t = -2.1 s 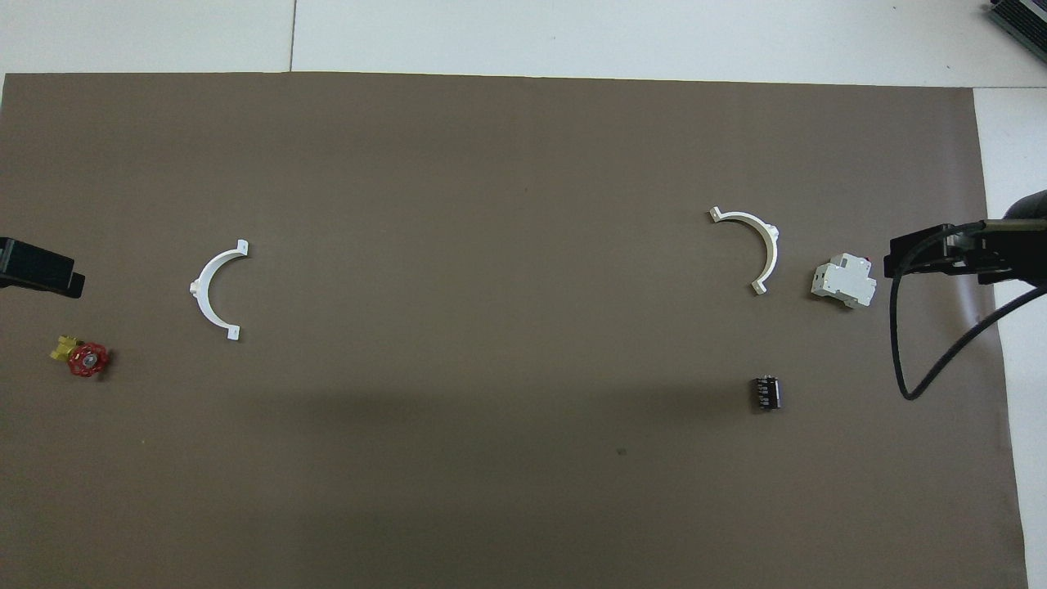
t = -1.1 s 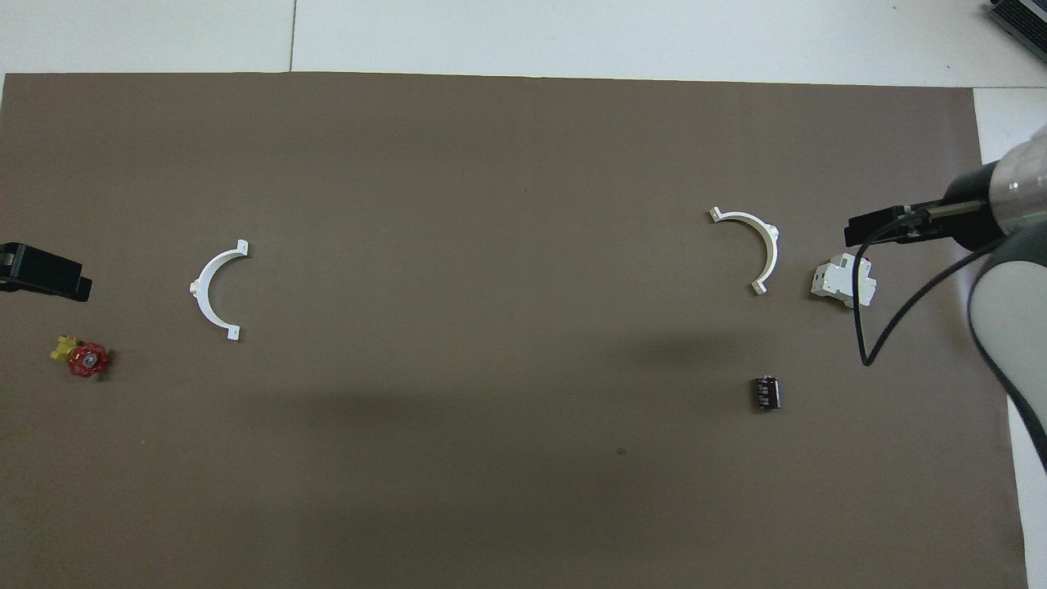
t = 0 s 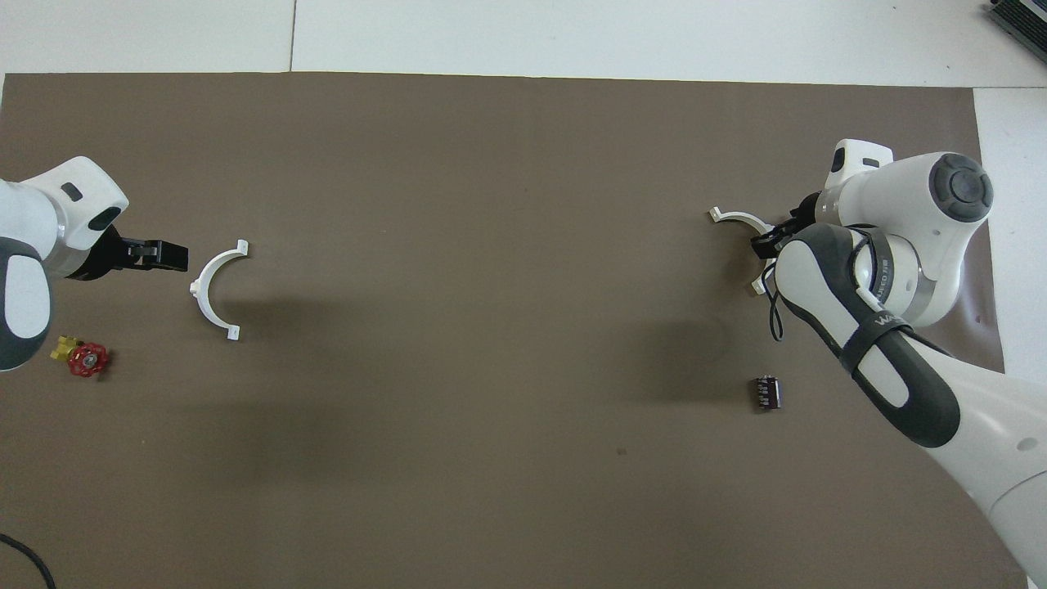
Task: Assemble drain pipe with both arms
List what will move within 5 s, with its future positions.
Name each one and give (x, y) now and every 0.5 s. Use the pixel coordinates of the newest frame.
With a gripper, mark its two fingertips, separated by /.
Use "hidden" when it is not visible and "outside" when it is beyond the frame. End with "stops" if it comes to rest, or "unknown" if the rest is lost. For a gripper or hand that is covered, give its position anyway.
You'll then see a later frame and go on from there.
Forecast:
white half-ring pipe clamp: (218, 290) (218, 290) (218, 290) (218, 290) (212, 290) (207, 288) (224, 285) (257, 283) (366, 284) (442, 308) (463, 324)
white half-ring pipe clamp: (749, 247) (749, 247) (737, 250) (646, 257) (555, 299) (518, 321) stops
robot's left gripper: (178, 259)/(117, 258) (203, 269)/(151, 269) (209, 276)/(163, 277) (206, 282)/(174, 282) (191, 288)/(178, 289) (185, 283)/(172, 283) (197, 279)/(184, 279) (272, 279)/(259, 279) (358, 283)/(346, 284) (427, 306)/(415, 307) (445, 327)/(433, 329)
robot's right gripper: (793, 216)/(757, 243) (770, 229)/(761, 236) (741, 228)/(730, 233) (655, 262)/(641, 263) (575, 297)/(561, 298) (543, 317)/(530, 319) (542, 319)/(530, 321) (543, 321)/(530, 323) (570, 307)/(516, 312) (683, 255)/(617, 248) (825, 241)/(749, 227)

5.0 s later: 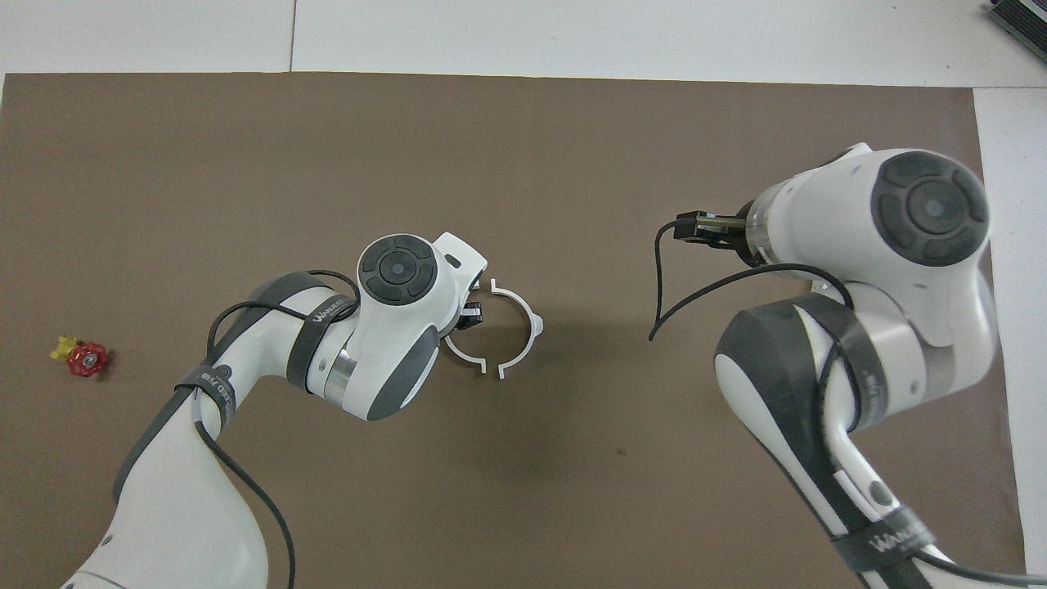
robot's left gripper: (445, 327)/(433, 329) (448, 329)/(435, 330) (451, 332)/(439, 334) (455, 335)/(443, 337) (455, 334)/(443, 337) (455, 331)/(443, 333) (455, 331)/(443, 333) (455, 331)/(443, 333) (456, 331)/(444, 333) (457, 330)/(445, 332) (471, 328)/(429, 333)
robot's right gripper: (830, 241)/(754, 226) (958, 270)/(874, 255) (1024, 284)/(931, 267) (1011, 283)/(919, 266) stops

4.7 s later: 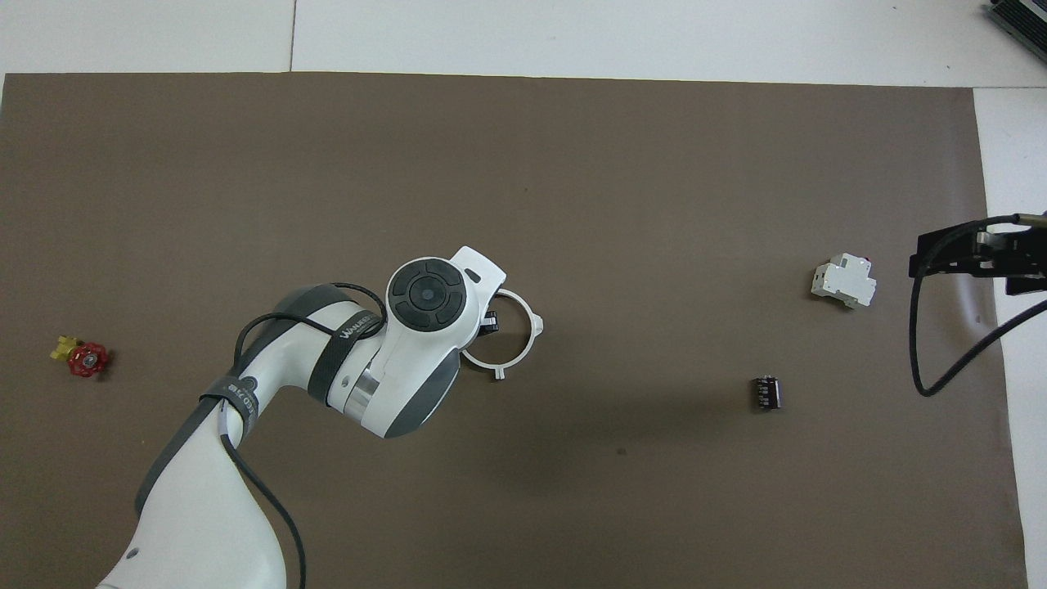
robot's left gripper: (458, 330)/(443, 332) (476, 323)/(420, 329) (445, 291)/(388, 297) (437, 287)/(382, 292) (451, 298)/(397, 301) (452, 299)/(398, 302) (425, 270)/(368, 275) (303, 281)/(238, 277) (163, 282)/(86, 275) (36, 263)/outside (36, 277)/outside

